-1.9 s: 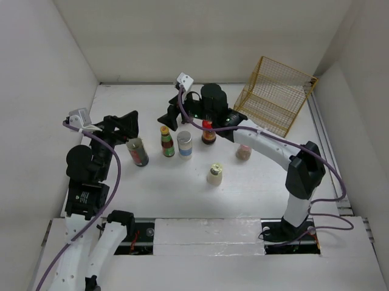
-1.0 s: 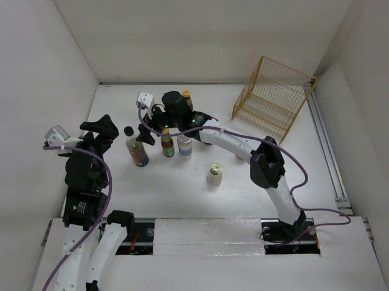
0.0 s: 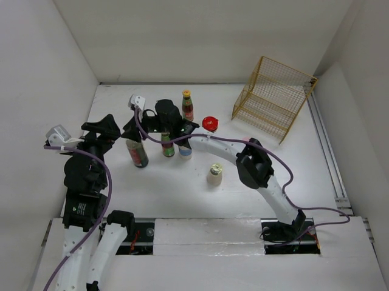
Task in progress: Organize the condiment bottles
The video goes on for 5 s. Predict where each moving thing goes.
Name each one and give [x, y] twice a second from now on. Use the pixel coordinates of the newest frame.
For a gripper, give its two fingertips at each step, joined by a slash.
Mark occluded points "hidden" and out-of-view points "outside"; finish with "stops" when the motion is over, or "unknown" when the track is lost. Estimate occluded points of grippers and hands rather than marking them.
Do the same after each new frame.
tall dark sauce bottle with black cap: [136, 149] [139, 135] [223, 53] [270, 49] [272, 53] [268, 71] [267, 78] hidden [268, 77] stops
robot's left gripper: [93, 129]/[109, 114] [94, 129]/[110, 115] [95, 129]/[112, 115] [100, 127]/[117, 114] [102, 126]/[119, 113] [103, 125]/[120, 113] [103, 125]/[121, 113] [104, 125]/[122, 113] [107, 123]/[124, 112] stops
robot's right gripper: [120, 136]/[122, 129] [128, 113]/[132, 107] [222, 12]/[230, 9] [281, 2]/[290, 2] [282, 17]/[290, 18] [277, 43]/[284, 44] [268, 54]/[280, 55] [267, 36]/[290, 37] [195, 80]/[209, 67] [185, 103]/[195, 91] [178, 99]/[182, 94]

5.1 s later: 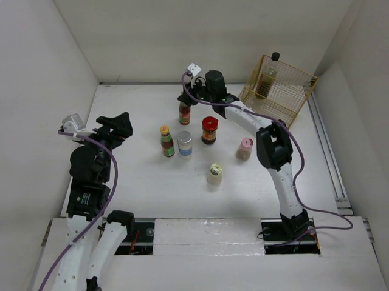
yellow-capped bottle with red label: [185, 109] [228, 71] [268, 66] [264, 80] [257, 93] stops
silver-lidded shaker with blue label: [185, 145] [185, 145] [185, 145] [185, 145] [185, 145] [185, 145] [185, 145] [185, 145] [185, 145] [203, 111] [285, 68]
robot's right gripper: [178, 98]/[182, 93] [237, 47]/[244, 43] [270, 49]/[278, 48] [264, 60]/[271, 59] [256, 77]/[262, 76] [251, 70]/[268, 67] [214, 82]/[215, 81] [187, 141]/[194, 125] [179, 145]/[183, 134] [200, 109]/[209, 98] [287, 56]/[303, 58]

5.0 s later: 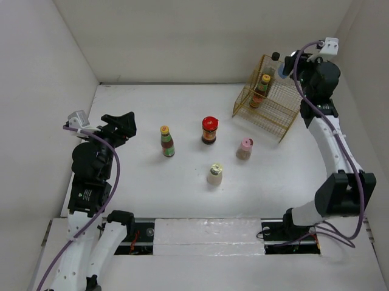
silver-lidded shaker with blue label: [288, 67] [296, 69] [287, 76] [281, 88] stops
yellow-capped bottle with green label: [167, 142] [167, 142] [167, 142] [167, 142] [167, 142] [167, 142] [167, 142] [167, 142] [173, 131] [210, 92] [290, 77]
robot's right gripper: [287, 56]/[303, 58] [300, 51]/[315, 54] [286, 64]/[300, 66] [280, 76]/[293, 78] [278, 70]/[297, 74] [217, 68]/[231, 56] [165, 140]/[168, 121] [157, 137]/[160, 125] [156, 133]/[158, 127] [205, 68]/[212, 61] [291, 46]/[301, 45]

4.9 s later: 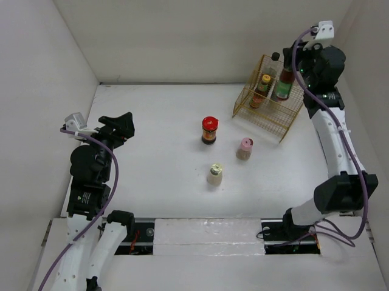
yellow-capped bottle with green label: [286, 79] [310, 66] [305, 74] [298, 90] [297, 91] [293, 95] [289, 96] stops
red-lidded sauce jar: [209, 130] [209, 130] [209, 130] [209, 130] [209, 130] [209, 130] [209, 130] [209, 130] [209, 130] [210, 129] [223, 120]
robot's right gripper: [284, 48]/[293, 47] [316, 36]/[325, 37] [313, 42]/[322, 43] [302, 69]/[310, 70] [302, 69]/[310, 70] [298, 70]/[305, 71] [297, 69]/[309, 71] [275, 59]/[276, 58] [206, 124]/[222, 118] [200, 125]/[216, 119] [206, 123]/[219, 118]

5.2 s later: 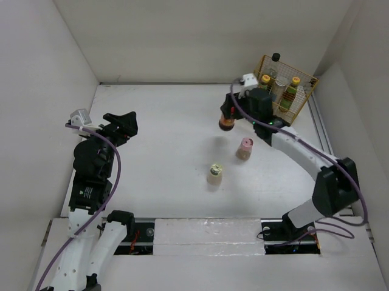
red-lidded sauce jar: [229, 116] [274, 94] [278, 97] [275, 104] [273, 105] [273, 104] [272, 104] [272, 104] [272, 104] hidden hidden
pink-lidded spice jar: [244, 149] [244, 149] [244, 149] [244, 149] [244, 149] [244, 149] [245, 143] [247, 119] [249, 94] [249, 95] [248, 102]
robot's left gripper: [116, 121]/[133, 112] [116, 121]/[133, 112] [116, 121]/[133, 112] [116, 121]/[134, 112] [117, 121]/[135, 112] [122, 121]/[138, 114] [130, 119]/[139, 115] [129, 119]/[142, 115] stops
robot's right gripper: [223, 106]/[237, 103] [274, 78]/[290, 80] [277, 73]/[293, 75] [271, 92]/[286, 94] [267, 90]/[285, 94] [238, 110]/[241, 110] [242, 136]/[263, 137] [238, 136]/[248, 136] [249, 83]/[259, 83] [248, 85]/[258, 85] [246, 97]/[255, 97]

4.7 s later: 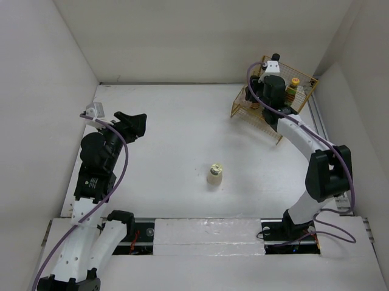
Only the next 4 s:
pink-lidded spice jar: [249, 97] [248, 106] stops
white spice jar with pale yellow lid: [215, 174] [215, 174] [215, 174] [215, 174] [215, 174] [240, 129] [269, 115] [273, 121] [271, 124]
robot's left gripper: [131, 119]/[144, 114] [130, 119]/[143, 114] [129, 119]/[145, 114] [130, 120]/[147, 114] [131, 120]/[148, 114] [132, 120]/[149, 115] [133, 120]/[150, 115] [134, 121]/[151, 115] [134, 121]/[153, 115]
robot's right gripper: [247, 89]/[257, 89] [243, 99]/[255, 99] [229, 101]/[244, 100] [209, 158]/[225, 148] [210, 173]/[221, 166] [230, 125]/[243, 122] [272, 104]/[284, 106] [274, 115]/[285, 118] [267, 114]/[286, 119]

